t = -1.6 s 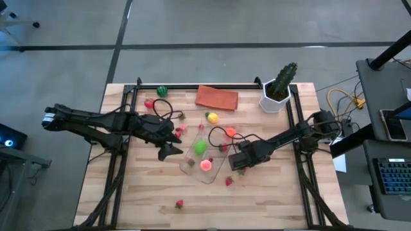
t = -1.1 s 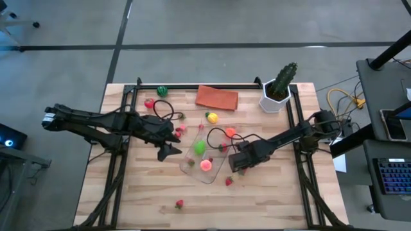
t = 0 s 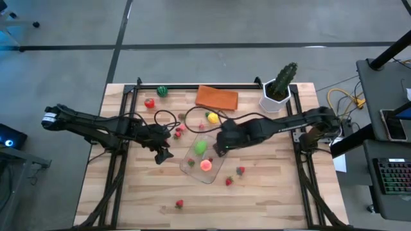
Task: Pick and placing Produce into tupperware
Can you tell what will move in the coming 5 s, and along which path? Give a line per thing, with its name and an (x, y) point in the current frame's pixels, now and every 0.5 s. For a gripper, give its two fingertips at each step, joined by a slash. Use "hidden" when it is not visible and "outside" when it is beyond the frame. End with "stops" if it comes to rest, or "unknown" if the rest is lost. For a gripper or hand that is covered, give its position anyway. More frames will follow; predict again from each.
bright red toy pomegranate: hidden hidden hidden hidden (157, 133) (157, 133) (159, 132) (161, 129) (167, 126) (189, 137) (199, 157)
robot's left gripper: (170, 147)/(173, 156) (168, 148)/(171, 157) (149, 130)/(155, 139) (156, 127)/(154, 138) (154, 125)/(154, 135) (155, 129)/(154, 139) (159, 128)/(160, 137) (159, 128)/(160, 137) (165, 121)/(167, 130) (197, 143)/(195, 152) (197, 150)/(198, 161)
robot's right gripper: (222, 142)/(231, 137) (242, 151)/(248, 143) (249, 152)/(257, 146) (253, 148)/(262, 142) (253, 148)/(263, 142) (253, 148)/(264, 142) (253, 148)/(264, 142) (253, 148)/(264, 142) (253, 148)/(264, 142) (253, 148)/(263, 142) (251, 154)/(261, 147)

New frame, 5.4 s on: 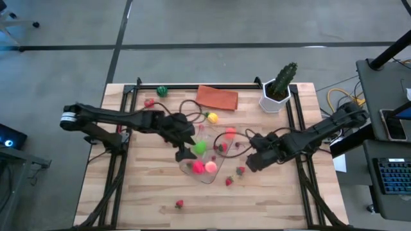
small dark red berry: (238, 144) hidden hidden hidden hidden hidden hidden hidden (216, 151) stops
robot's left gripper: (195, 144)/(196, 157) (184, 132)/(183, 145) (179, 132)/(179, 145) (179, 133)/(180, 146) (179, 132)/(180, 145) (179, 132)/(180, 145) (179, 132)/(180, 145) (179, 132)/(180, 145) (181, 136)/(183, 148) (152, 131)/(163, 141) (159, 134)/(169, 143)
robot's right gripper: (248, 156)/(256, 147) (237, 156)/(243, 146) (237, 150)/(242, 141) (237, 149)/(241, 139) (235, 149)/(238, 141) (236, 146)/(238, 143) (234, 146)/(236, 143) (215, 151)/(218, 145) (229, 153)/(234, 142) (244, 162)/(252, 153) (245, 163)/(253, 154)

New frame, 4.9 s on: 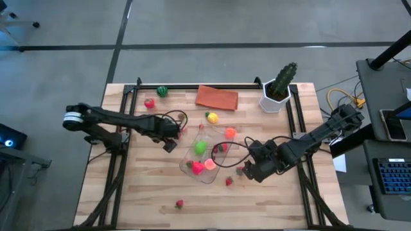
toy strawberry: hidden (166, 138) (166, 138) hidden hidden hidden (197, 146) (204, 155) stops
robot's left gripper: (158, 133)/(168, 143) (161, 132)/(170, 141) (165, 134)/(171, 139) (163, 136)/(168, 141) (164, 137)/(167, 140) (178, 130)/(181, 133) (198, 146)/(200, 151) (200, 148)/(203, 155) (172, 138)/(179, 145) (166, 134)/(174, 141) (165, 134)/(172, 143)
robot's right gripper: (245, 162)/(253, 154) (244, 163)/(252, 154) (244, 162)/(252, 154) (244, 161)/(252, 154) (244, 161)/(252, 154) (244, 161)/(252, 154) (247, 159)/(256, 152) (256, 174)/(263, 166) (248, 175)/(251, 164) (242, 174)/(245, 163) (240, 174)/(242, 164)

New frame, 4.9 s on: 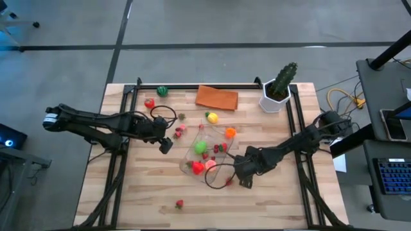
toy strawberry: (177, 135) (177, 135) (177, 135) (177, 135) (177, 135) (177, 135) (178, 135) (180, 133) (181, 135) (189, 150) (197, 165)
robot's left gripper: (165, 134)/(172, 143) (165, 134)/(172, 143) (165, 134)/(172, 143) (164, 134)/(172, 143) (162, 134)/(170, 143) (167, 132)/(175, 140) (172, 134)/(178, 142) (177, 133)/(181, 138) (182, 131)/(184, 135) (198, 142)/(199, 147) (208, 148)/(209, 159)
robot's right gripper: (241, 174)/(243, 164) (240, 172)/(242, 165) (236, 171)/(238, 166) (210, 151)/(214, 143) (236, 126)/(247, 118) (239, 128)/(250, 121) (240, 129)/(251, 122) (241, 129)/(251, 122) (241, 129)/(251, 122) (246, 127)/(256, 120) (249, 133)/(259, 126)

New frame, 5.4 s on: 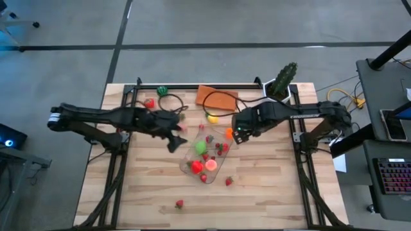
clear plastic container: (205, 154) (212, 148) (211, 147) (211, 147) (208, 155) (206, 160) stops
toy peach: (211, 166) (216, 160) (217, 158) (217, 158) (215, 165) (214, 169) stops
small dark red berry: (220, 153) (224, 148) (223, 146) (223, 146) (221, 155) (220, 160) (220, 160) (220, 160) hidden (221, 162) (221, 162)
bright red toy pomegranate: (196, 167) (204, 163) (204, 164) (204, 164) (197, 171) (192, 176) stops
toy strawberry: (203, 177) (212, 171) (213, 171) (213, 171) (210, 180) (208, 185) stops
toy orange: (231, 133) (232, 128) (234, 128) (234, 128) (234, 128) (235, 128) (235, 128) (225, 126) (215, 143) (212, 155) (212, 155)
robot's left gripper: (182, 129)/(187, 140) (169, 122)/(176, 133) (169, 124)/(176, 135) (170, 124)/(177, 135) (170, 123)/(177, 135) (170, 123)/(176, 135) (169, 124)/(176, 136) (170, 124)/(176, 136) (168, 127)/(176, 137) (163, 125)/(173, 131) (145, 105)/(157, 107)
robot's right gripper: (244, 135)/(254, 130) (232, 131)/(242, 131) (228, 120)/(239, 120) (226, 122)/(235, 121) (236, 125)/(246, 122) (232, 129)/(241, 126) (232, 132)/(240, 128) (226, 129)/(234, 125) (214, 152)/(221, 144) (212, 137)/(223, 127) (216, 126)/(227, 117)

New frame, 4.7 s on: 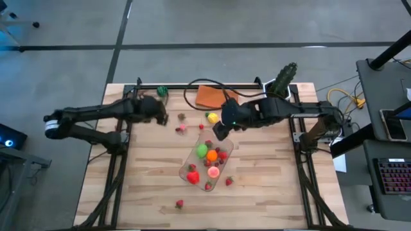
red toy apple: hidden hidden (150, 103) (150, 103) (152, 102) (167, 117) (189, 147) (201, 165) stops
robot's left gripper: (148, 112)/(161, 116) (142, 104)/(154, 105) (144, 106)/(156, 108) (146, 102)/(157, 104) (147, 102)/(155, 103) (173, 114)/(178, 121) (192, 151)/(194, 161) (200, 156)/(204, 167) (165, 122)/(177, 129) (151, 90)/(164, 93) (157, 89)/(169, 92)
robot's right gripper: (215, 128)/(227, 119) (217, 127)/(228, 118) (218, 128)/(230, 119) (218, 128)/(230, 119) (218, 128)/(230, 119) (220, 123)/(232, 115) (231, 112)/(243, 104) (240, 113)/(252, 105) (239, 112)/(252, 105) (230, 111)/(242, 104) (231, 110)/(244, 104)

